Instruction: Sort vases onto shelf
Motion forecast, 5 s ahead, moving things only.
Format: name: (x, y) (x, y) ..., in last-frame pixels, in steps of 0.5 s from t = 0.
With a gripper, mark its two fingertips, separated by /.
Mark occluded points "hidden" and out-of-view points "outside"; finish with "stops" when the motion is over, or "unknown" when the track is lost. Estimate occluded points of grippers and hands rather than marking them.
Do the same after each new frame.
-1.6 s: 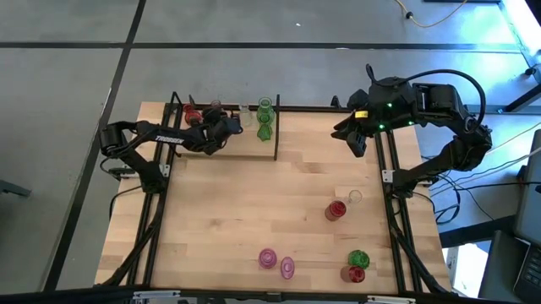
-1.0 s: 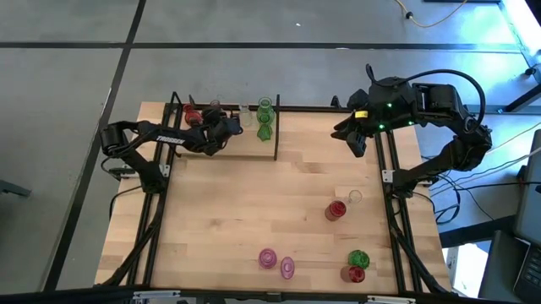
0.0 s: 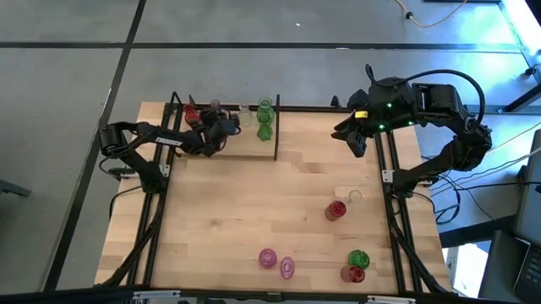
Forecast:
robot's left gripper: (215, 111)/(220, 110) (216, 111)/(221, 111) (215, 112)/(221, 112) (215, 112)/(221, 112) (215, 112)/(222, 113) (216, 114)/(227, 116) (215, 115)/(227, 116) (212, 107)/(225, 108) (211, 95)/(218, 104) (215, 116)/(216, 130) (220, 139)/(218, 154)
robot's right gripper: (332, 135)/(334, 130) (332, 135)/(334, 130) (332, 135)/(334, 130) (332, 136)/(335, 130) (332, 137)/(334, 131) (332, 137)/(334, 131) (332, 137)/(334, 131) (332, 139)/(334, 133) (321, 127)/(322, 119) (320, 129)/(320, 121) (321, 123)/(321, 116)

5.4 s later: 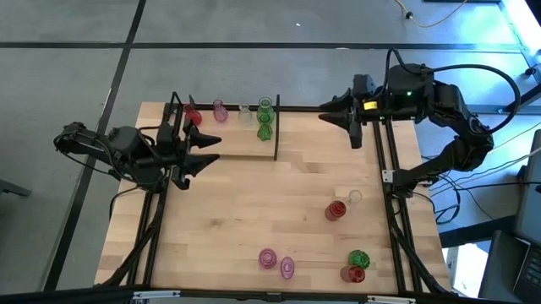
robot's right gripper: (319, 116)/(320, 108) (340, 120)/(343, 113) (356, 124)/(361, 119) (365, 156)/(370, 153) (362, 182)/(367, 179) (356, 197)/(362, 195) (353, 197)/(360, 194) (352, 197)/(358, 194) (347, 197)/(353, 194) (355, 191)/(362, 189) (354, 198)/(361, 196)

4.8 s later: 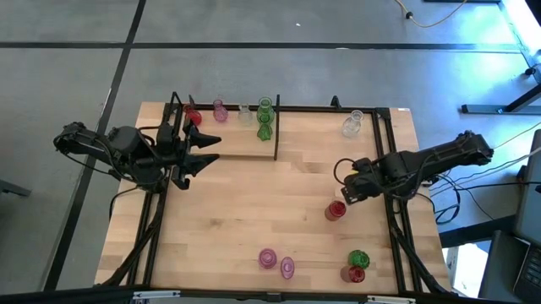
slim clear glass vase: hidden hidden hidden hidden hidden hidden (263, 160) (263, 159) (262, 158) (256, 153) (245, 144)
robot's left gripper: (220, 139)/(218, 154) (220, 139)/(218, 154) (220, 139)/(218, 154) (220, 139)/(218, 154) (220, 139)/(218, 154) (221, 138)/(219, 152) (242, 147)/(246, 159) (263, 151)/(267, 164) (269, 152)/(272, 163) (267, 149)/(270, 158) (248, 130)/(255, 137)
robot's right gripper: (357, 195)/(364, 192) (354, 198)/(356, 197) (356, 194)/(356, 193) (343, 168)/(343, 168) (291, 148)/(291, 148) (277, 153)/(277, 153) (272, 152)/(272, 152) (268, 154)/(268, 154) (267, 155)/(267, 155) (266, 152)/(266, 151) (272, 138)/(274, 133)

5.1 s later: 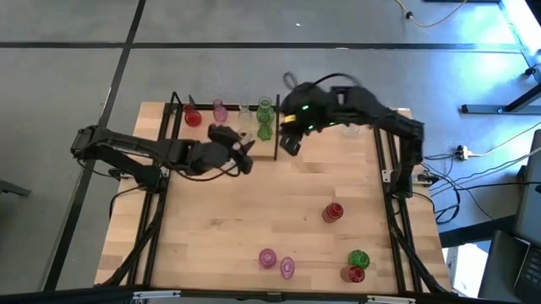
slim clear glass vase: (243, 143) (231, 146) (238, 138) (242, 127) stops
robot's left gripper: (246, 132)/(253, 138) (231, 140)/(239, 143) (237, 133)/(245, 134) (240, 119)/(248, 121) (245, 118)/(253, 121) (245, 120)/(254, 124) (243, 118)/(252, 121) (242, 114)/(251, 118) (240, 114)/(250, 118) (239, 113)/(251, 117) (230, 107)/(244, 112)
robot's right gripper: (278, 133)/(281, 127) (304, 121)/(306, 114) (317, 133)/(319, 126) (319, 135)/(320, 128) stops

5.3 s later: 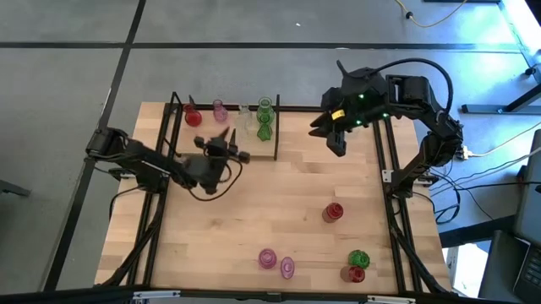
robot's left gripper: (229, 126)/(235, 128) (239, 139)/(239, 139) (234, 142)/(234, 142) (240, 140)/(240, 140) (240, 135)/(240, 135) (242, 138)/(242, 138) (224, 127)/(224, 127) (200, 114)/(200, 114) (201, 121)/(201, 121) stops
robot's right gripper: (310, 134)/(312, 127) (305, 131)/(307, 125) (306, 131)/(308, 125) (306, 130)/(308, 123) (306, 130)/(308, 123) (307, 130)/(309, 124) (327, 104)/(332, 98) (348, 102)/(354, 100) (357, 103)/(364, 102) (363, 118)/(370, 118) (360, 113)/(365, 114)

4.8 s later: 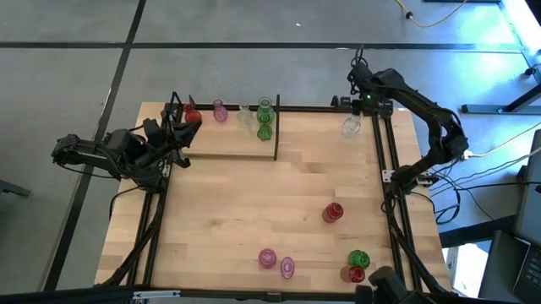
round clear glass vase: (353, 125) (353, 125) (353, 125) (351, 124) (349, 125) (341, 128) (322, 130) (304, 132) (292, 138) (284, 145) (278, 151)
robot's left gripper: (201, 121)/(201, 121) (201, 121)/(201, 121) (201, 121)/(201, 121) (201, 121)/(201, 121) (202, 121)/(202, 121) (209, 125)/(209, 125) (232, 143)/(232, 145) (263, 120)/(270, 138) (285, 134)/(289, 154) (280, 135)/(285, 153) (284, 146)/(287, 165)
robot's right gripper: (357, 115)/(363, 116) (361, 111)/(367, 112) (358, 115)/(364, 116) (357, 121)/(360, 122) (352, 122)/(354, 122) (349, 125)/(351, 125) (348, 122)/(350, 122) (319, 127)/(321, 127) (293, 136)/(294, 135) (287, 150)/(288, 149) (283, 154)/(284, 153)

